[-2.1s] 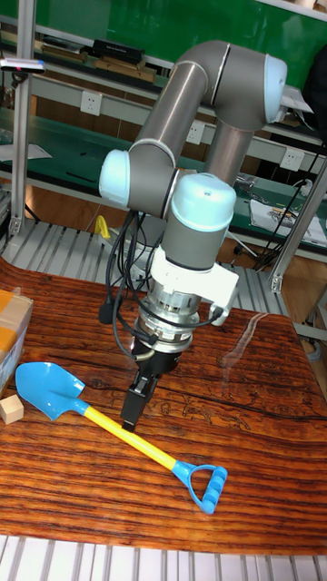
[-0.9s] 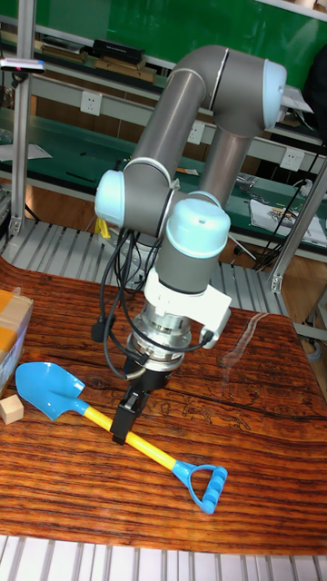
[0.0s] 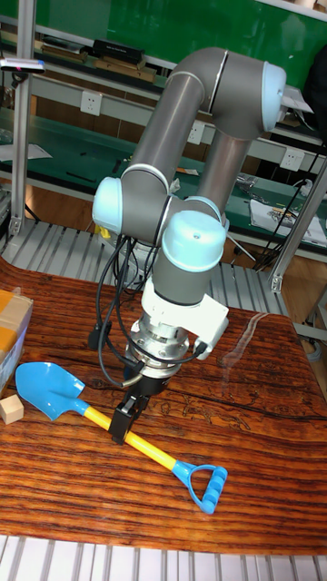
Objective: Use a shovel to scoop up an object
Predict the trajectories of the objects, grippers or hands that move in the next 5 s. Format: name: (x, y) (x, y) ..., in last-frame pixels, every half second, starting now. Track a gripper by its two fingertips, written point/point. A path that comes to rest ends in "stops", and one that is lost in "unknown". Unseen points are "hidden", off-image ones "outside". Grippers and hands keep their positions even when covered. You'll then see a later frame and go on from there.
blue and yellow toy shovel: (118, 431) (118, 430) (119, 428) (120, 427) (120, 426) (120, 425) (123, 421) (132, 415) (146, 413) (161, 411) (173, 413)
black two-finger gripper: (118, 443)/(131, 419) (121, 441)/(133, 417) (124, 438)/(137, 415) (125, 438)/(138, 415) (127, 438)/(138, 419) (130, 440)/(137, 426) (134, 438)/(139, 427) (142, 431)/(148, 422) (157, 429)/(162, 419) (173, 426)/(177, 417) (186, 428)/(190, 418)

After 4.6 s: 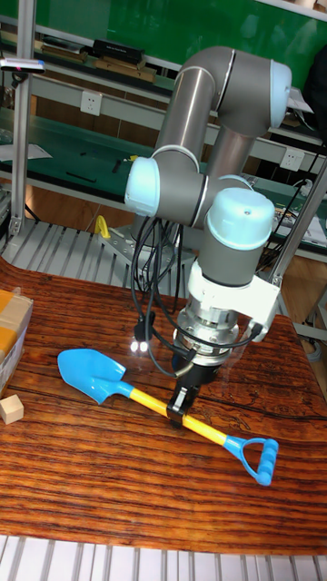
blue and yellow toy shovel: (163, 410) (176, 413) (188, 416) (198, 418) (202, 419) (196, 420) (189, 421) (182, 424) (176, 427) (169, 428) (160, 426)
black two-finger gripper: (176, 426)/(180, 416) (189, 428)/(193, 418) (201, 431)/(205, 420) (213, 433)/(216, 422) (219, 434)/(221, 423) (214, 435)/(216, 424) (207, 436)/(209, 425) (201, 438)/(203, 427) (195, 440)/(196, 428) (189, 441)/(189, 429) (180, 439)/(181, 427)

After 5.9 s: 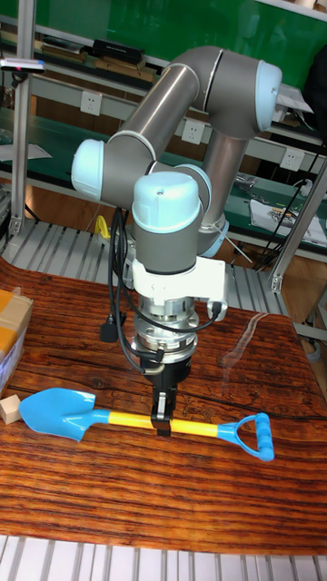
blue and yellow toy shovel: (143, 422) (143, 421) (143, 421) (146, 422) (146, 421) (149, 423) (154, 425) (159, 427) (152, 425) (148, 424) (145, 424)
black two-finger gripper: (164, 435)/(165, 424) (163, 435)/(164, 424) (162, 435)/(164, 424) (164, 435)/(166, 424) (166, 434)/(167, 423) (170, 435)/(170, 424) (174, 437)/(175, 426) (179, 439)/(180, 428) (172, 437)/(173, 426) (167, 436)/(168, 425) (164, 436)/(165, 425)

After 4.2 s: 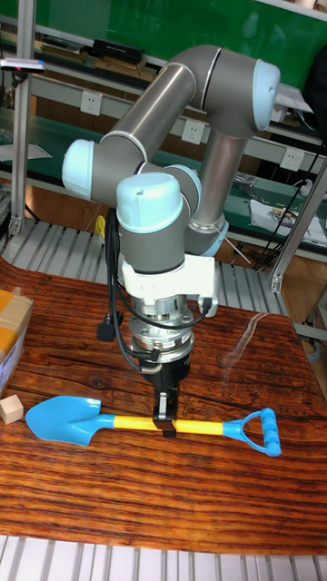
blue and yellow toy shovel: (150, 424) (147, 424) (143, 424) (142, 424) (142, 424) (143, 424) (144, 424) (147, 425) stops
black two-finger gripper: (169, 436)/(170, 425) (166, 436)/(167, 425) (162, 436)/(163, 425) (161, 436)/(162, 425) (162, 436)/(163, 425) (163, 436)/(164, 424) (165, 436)/(166, 424) (167, 437)/(168, 425) stops

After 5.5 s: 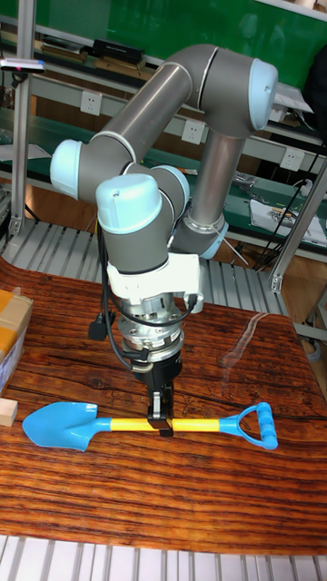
blue and yellow toy shovel: (147, 425) (145, 424) (141, 423) (137, 422) (134, 422) stops
black two-finger gripper: (167, 435)/(167, 424) (165, 434)/(165, 423) (161, 433)/(161, 422) (158, 432)/(158, 421) (155, 431)/(155, 421) (155, 432)/(155, 421) stops

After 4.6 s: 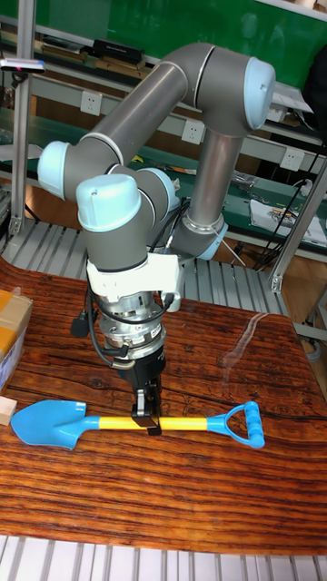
blue and yellow toy shovel: (134, 423) (134, 424) (134, 424) (133, 424) (133, 424) (132, 424) (131, 427) (130, 434) (129, 440) (129, 444) (129, 444)
black two-finger gripper: (154, 434)/(154, 423) (154, 434)/(154, 423) (154, 434)/(154, 423) (153, 434)/(153, 423) (153, 434)/(153, 423) (152, 434)/(152, 423) (149, 436)/(150, 422) (142, 439)/(144, 418) (135, 443)/(139, 414) (127, 444)/(133, 411) (116, 443)/(124, 411)

